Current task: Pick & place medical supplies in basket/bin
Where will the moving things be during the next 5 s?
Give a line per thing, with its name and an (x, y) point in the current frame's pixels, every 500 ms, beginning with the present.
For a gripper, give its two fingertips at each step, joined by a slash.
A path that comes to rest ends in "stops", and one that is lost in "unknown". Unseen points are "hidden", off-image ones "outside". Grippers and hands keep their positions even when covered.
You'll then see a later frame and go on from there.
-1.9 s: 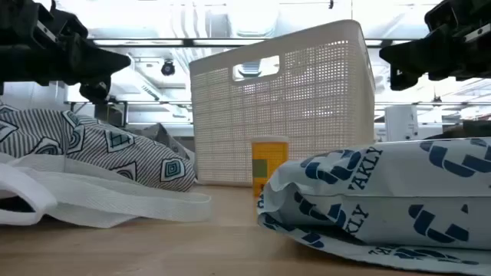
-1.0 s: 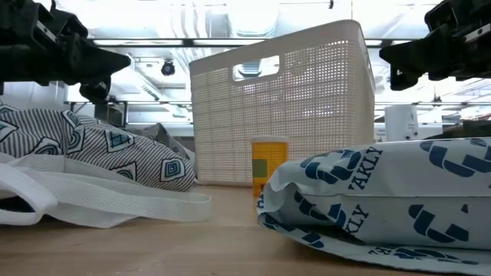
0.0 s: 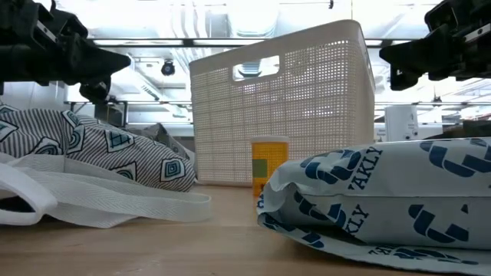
robot's right gripper: (380, 53)/(380, 53) (380, 52)/(380, 52) (375, 36)/(374, 37) outside outside/(466, 30) outside outside outside outside (314, 2)/(316, 4) (324, 57)/(326, 58)

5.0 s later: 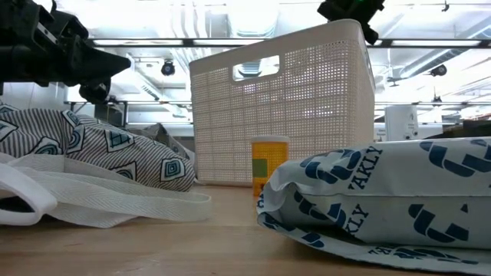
small red item: hidden hidden hidden hidden hidden hidden (456, 26) (409, 68) (351, 121) (305, 163) (305, 163)
robot's right gripper: (324, 57)/(326, 58) (320, 52)/(331, 56) outside outside (489, 107)/outside outside outside outside (297, 18)/(301, 22) (284, 17)/(298, 34) outside

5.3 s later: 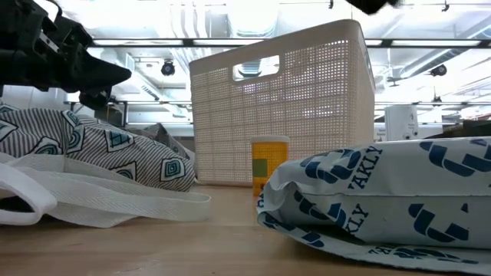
white VAKLY package with blue logos: (395, 203) (395, 203) (397, 203) (372, 154) (330, 73) (293, 30) (280, 142) (275, 186) (275, 186) (259, 188) (261, 185)
patterned hospital gown with white ties: (88, 165) (88, 165) (88, 165) (88, 165) (88, 165) (87, 165) (78, 165) (75, 165) (75, 165) (71, 163) (73, 162)
robot's right gripper: outside/(393, 3) outside/(388, 116) outside/(403, 162) (489, 184)/(420, 178) (468, 48)/(467, 48) outside outside outside/(301, 15) (399, 84)/(315, 111) (412, 157)/(339, 167) (363, 226)/(325, 213)

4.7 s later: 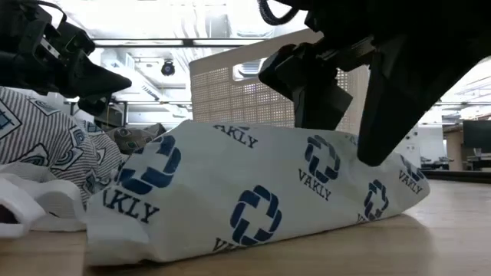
white VAKLY package with blue logos: (249, 189) (269, 182) (334, 144) (300, 61) (280, 41) (282, 116) (282, 146) stops
patterned hospital gown with white ties: (69, 162) (75, 162) (83, 163) stops
robot's right gripper: (370, 193)/(313, 187) (353, 228)/(338, 222) (382, 141)/(382, 141) outside outside (280, 7)/(282, 15) outside outside/(231, 12) (279, 138)/(252, 131) (275, 151)/(251, 143) (268, 150)/(247, 147)

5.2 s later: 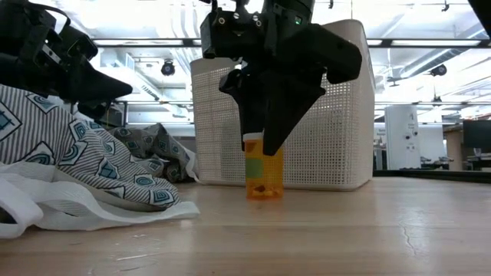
orange pill bottle with white cap: (264, 166) (267, 131) (271, 95) (274, 60) hidden hidden hidden hidden hidden hidden hidden
robot's right gripper: (269, 152)/(250, 149) (266, 124)/(250, 125) outside (269, 49)/(273, 54) (294, 110)/(299, 113) (297, 122)/(303, 123) (289, 106)/(299, 109) outside/(268, 3) outside (388, 0)/(387, 1) (404, 51)/(403, 51)

